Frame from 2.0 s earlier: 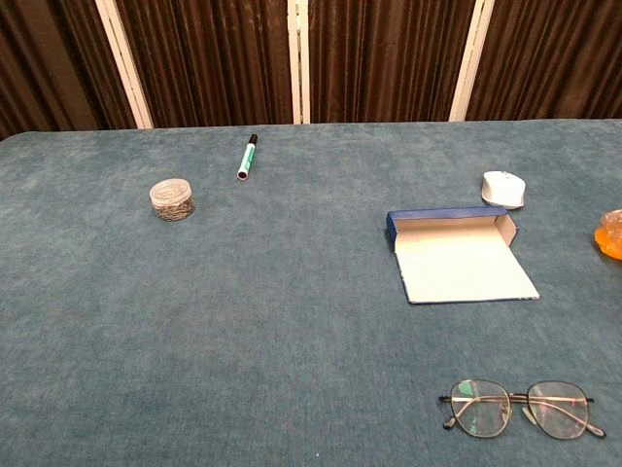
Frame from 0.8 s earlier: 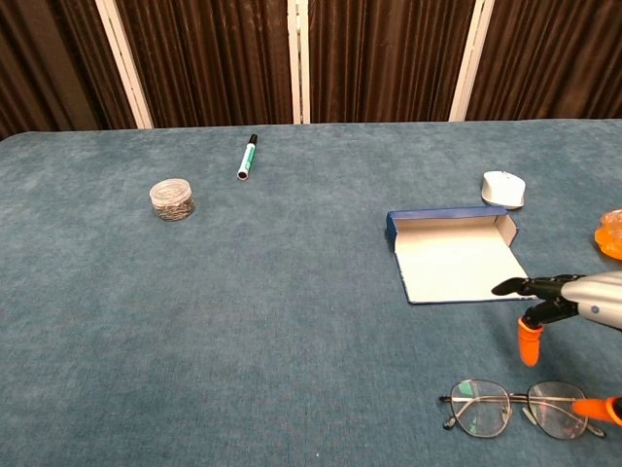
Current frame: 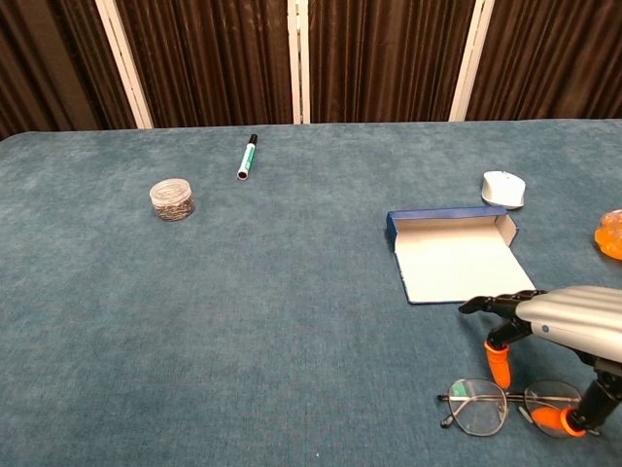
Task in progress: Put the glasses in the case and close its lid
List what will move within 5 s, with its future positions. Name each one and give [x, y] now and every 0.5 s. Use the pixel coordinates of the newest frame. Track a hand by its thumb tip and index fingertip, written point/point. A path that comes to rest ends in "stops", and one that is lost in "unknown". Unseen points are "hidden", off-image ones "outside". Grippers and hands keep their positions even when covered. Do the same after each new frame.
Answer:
wire-frame glasses: [518, 408] [509, 401] [497, 369] [475, 277] [465, 240] [454, 232] [449, 235] stops
five-fingered robot hand: [533, 414]/[504, 386] [520, 405]/[512, 393] [505, 366]/[502, 361] [484, 276]/[482, 271] [469, 237]/[467, 232] [461, 231]/[450, 208] [463, 245]/[423, 169] [462, 254]/[419, 178] [467, 246]/[426, 173] [470, 246]/[427, 168] [489, 272]/[426, 185]

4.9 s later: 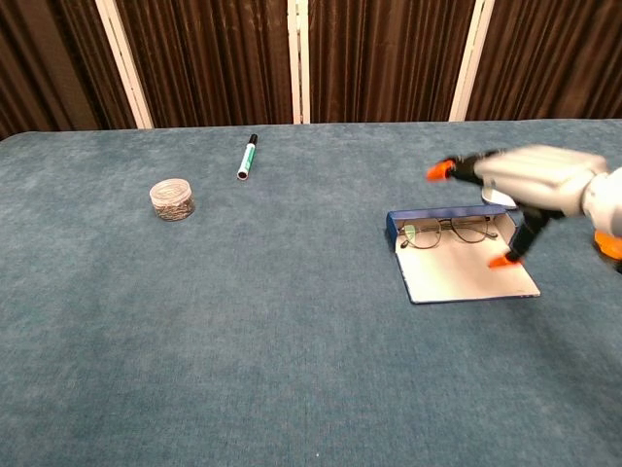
wire-frame glasses: [447, 232] [447, 232] [447, 232] [447, 232] [446, 231] [443, 227] [438, 219] [434, 215] [440, 231] [451, 260] [455, 279]
blue glasses case: [460, 253] [460, 253] [460, 253] [460, 253] [458, 252] [456, 248] [448, 235] [440, 223] [443, 238] [457, 257] [460, 275]
five-fingered robot hand: [489, 265]/[427, 176] [488, 294]/[423, 209] [486, 304]/[422, 226] [483, 305]/[424, 231] [481, 305]/[434, 249] [479, 297]/[440, 250] [474, 275]/[442, 246] [466, 256]/[441, 237] [465, 248]/[451, 238] [483, 247]/[471, 243] [482, 258]/[468, 254]

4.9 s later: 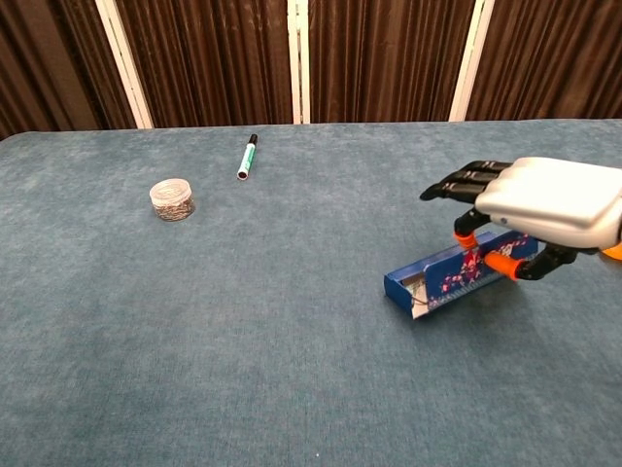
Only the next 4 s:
blue glasses case: [462, 273] [453, 279] [453, 279] [453, 279] [453, 279] [453, 279] [469, 289] stops
five-fingered robot hand: [486, 257]/[471, 253] [467, 261]/[453, 257] [459, 257]/[444, 254] [463, 268]/[396, 207] [492, 286]/[406, 214] [493, 309]/[408, 244] [483, 308]/[436, 273] [502, 307]/[416, 238] [620, 199]/[546, 115]

